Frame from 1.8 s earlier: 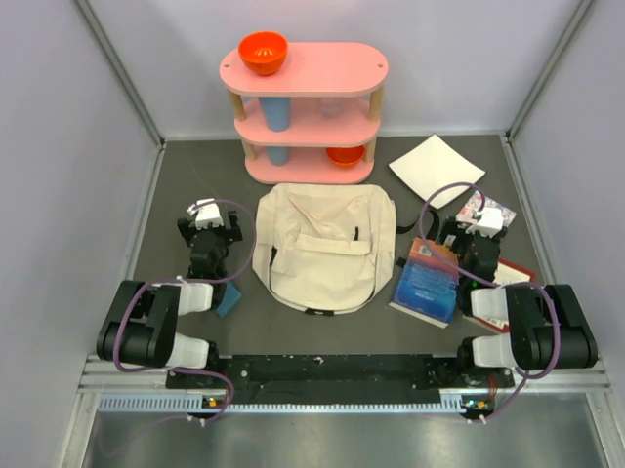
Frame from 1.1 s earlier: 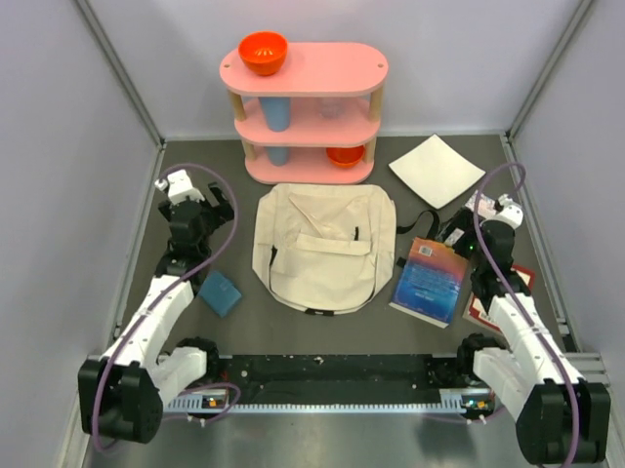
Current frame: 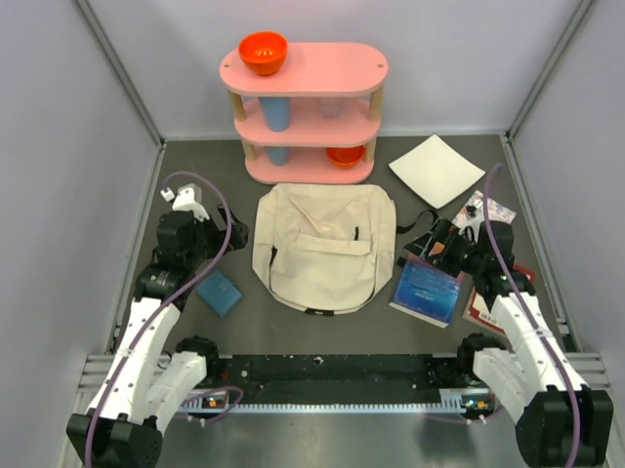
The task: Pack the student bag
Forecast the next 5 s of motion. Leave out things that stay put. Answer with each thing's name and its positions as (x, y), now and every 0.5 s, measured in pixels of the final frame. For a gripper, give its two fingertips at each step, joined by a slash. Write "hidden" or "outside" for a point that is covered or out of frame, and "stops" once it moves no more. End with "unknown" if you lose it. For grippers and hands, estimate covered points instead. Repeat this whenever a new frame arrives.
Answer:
robot's left gripper: (218, 236)/(248, 227) (225, 236)/(255, 231) (239, 240)/(268, 236) (255, 246)/(284, 244) (244, 251)/(274, 246) (246, 255)/(275, 250) (259, 260)/(278, 256) (266, 278)/(278, 275) (244, 265)/(272, 258) (247, 263)/(270, 257) (264, 260)/(266, 259)
robot's right gripper: (405, 246)/(426, 258) (391, 257)/(414, 266) (388, 257)/(411, 265) (380, 262)/(403, 270) (372, 259)/(397, 269) (372, 259)/(396, 269) (374, 264)/(386, 268) (374, 254)/(381, 256) (359, 240)/(381, 243) (325, 273)/(340, 273) (283, 270)/(293, 271)

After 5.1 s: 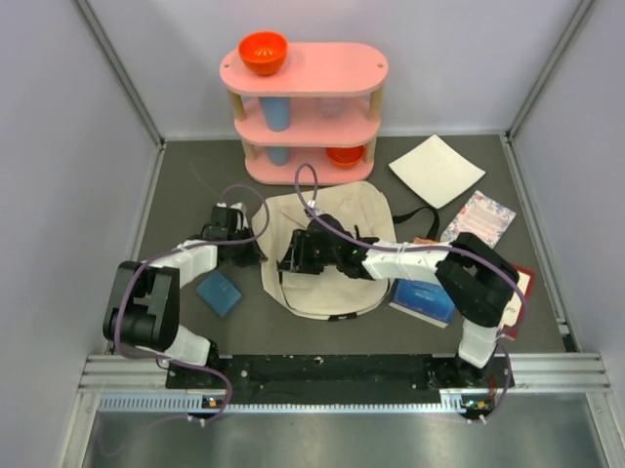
robot's left gripper: (265, 260)/(266, 260) (265, 260)/(266, 260) (265, 260)/(266, 260) (264, 259)/(264, 259) (264, 260)/(265, 260) (265, 260)/(265, 260) (261, 259)/(261, 259) (260, 259)/(260, 259) (255, 254)/(256, 254) (256, 255)/(257, 254) (249, 265)/(267, 254)
robot's right gripper: (279, 269)/(289, 270) (276, 277)/(284, 279) (278, 276)/(283, 277) (277, 272)/(278, 273) (274, 263)/(275, 263) (278, 269)/(278, 269) (279, 276)/(279, 276) (287, 292)/(288, 292) (301, 305)/(301, 305) (271, 279)/(285, 277) (273, 292)/(288, 298)

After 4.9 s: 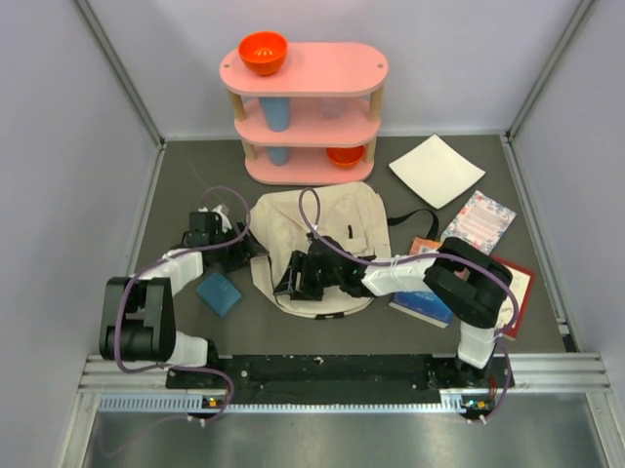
robot's left gripper: (248, 263)/(267, 252) (262, 271)/(272, 265) (269, 270)/(270, 269) (272, 269)/(272, 269) (269, 267)/(269, 267) (264, 265)/(264, 265) (257, 263)/(259, 261) (262, 246)/(289, 246) (291, 266)/(315, 281) (304, 286)/(320, 302) (309, 291)/(309, 291)
robot's right gripper: (274, 293)/(290, 297) (272, 288)/(282, 295) (276, 285)/(281, 288) (279, 286)/(280, 286) (287, 281)/(288, 281) (302, 299)/(302, 299) (326, 301)/(326, 301) (329, 302)/(329, 302) (334, 299)/(335, 299) (338, 296)/(338, 296) (339, 297)/(339, 297)

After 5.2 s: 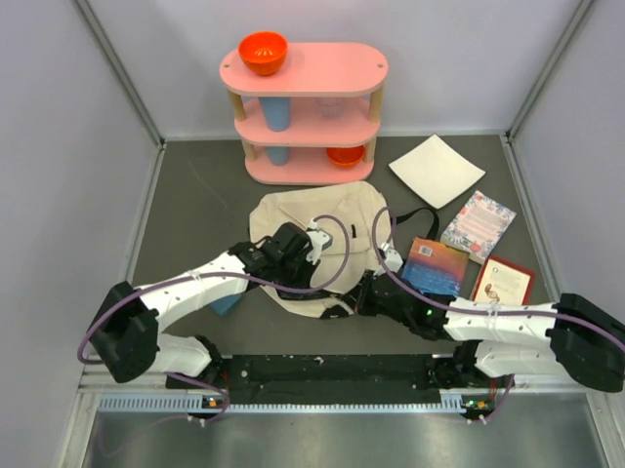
cream canvas backpack: (321, 249) (315, 251) (301, 252) (301, 253) (300, 253) (300, 253) (299, 254) (295, 254) (292, 254) stops
robot's left gripper: (307, 290)/(307, 290) (288, 279)/(288, 279) (273, 276)/(284, 278) (313, 257)/(336, 277) (335, 288)/(348, 303) (337, 287)/(337, 287) (331, 285)/(331, 285) (325, 280)/(325, 280) stops
robot's right gripper: (343, 296)/(343, 296) (365, 283)/(365, 284) (371, 271)/(371, 271) (367, 276)/(367, 276) (367, 274)/(367, 274) (369, 274)/(369, 274) (362, 264)/(363, 264) (356, 252)/(357, 252) (357, 253)/(358, 253) (353, 240)/(354, 240) (357, 241)/(357, 241)

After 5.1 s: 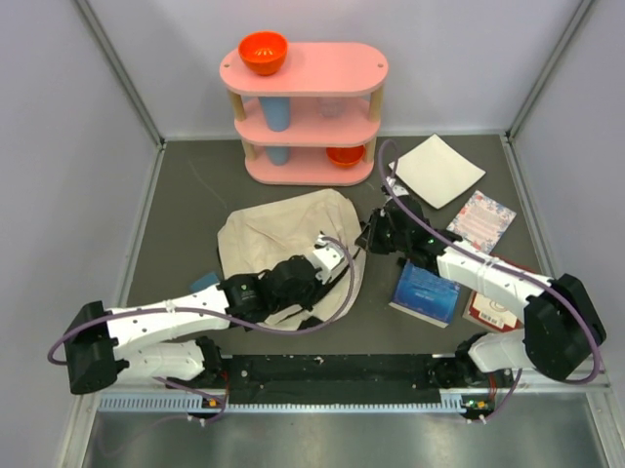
cream canvas backpack: (291, 258) (292, 260) (294, 260) (296, 260) (301, 259) (312, 260) stops
robot's left gripper: (323, 286)/(323, 286) (333, 286)/(333, 286) (336, 280)/(336, 280) (309, 246)/(309, 246) (320, 235)/(320, 235) (308, 244)/(331, 260) (334, 226)/(360, 244) (359, 205)/(387, 218) (383, 248)/(407, 262) (389, 264)/(412, 274) (398, 269)/(417, 279)
robot's right gripper: (357, 241)/(360, 241) (359, 267)/(380, 274) (355, 278)/(360, 281) (358, 278)/(359, 278) (358, 263)/(364, 267) (408, 255)/(433, 273) (435, 263)/(462, 286) (435, 256)/(461, 278) (442, 276)/(463, 303) (440, 285)/(461, 312) (431, 282)/(447, 300)

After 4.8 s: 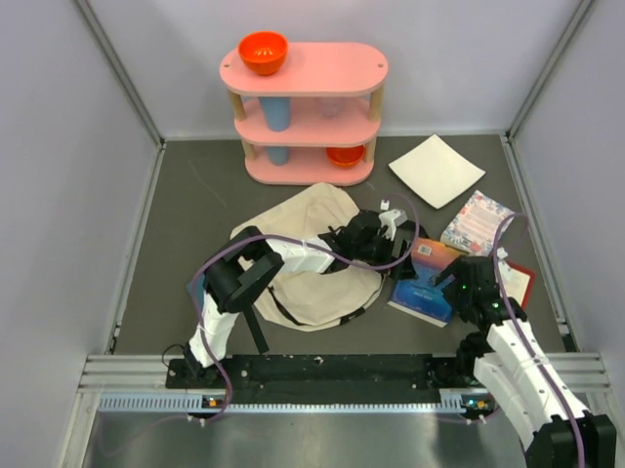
blue and orange book: (428, 281) (421, 275) (419, 272) (419, 272) (418, 270) (417, 269) (416, 274) (401, 262) (391, 259) (382, 258) (355, 249)
robot's left gripper: (397, 267)/(417, 277) (397, 266)/(412, 272) (395, 263)/(408, 268) (396, 263)/(406, 267) (394, 260)/(402, 262) (395, 260)/(402, 262) (391, 261)/(409, 271) (375, 245)/(386, 252) (381, 248)/(385, 252) (372, 252)/(375, 253) (343, 236)/(348, 236)
robot's right gripper: (432, 280)/(452, 302) (436, 288)/(442, 296) (436, 288)/(439, 292) (430, 287)/(437, 294) (426, 285)/(432, 291) (421, 277)/(423, 279) (422, 281)/(424, 283) (409, 272)/(411, 274) (401, 271)/(402, 272) (405, 266)/(421, 275) (404, 266)/(416, 279)

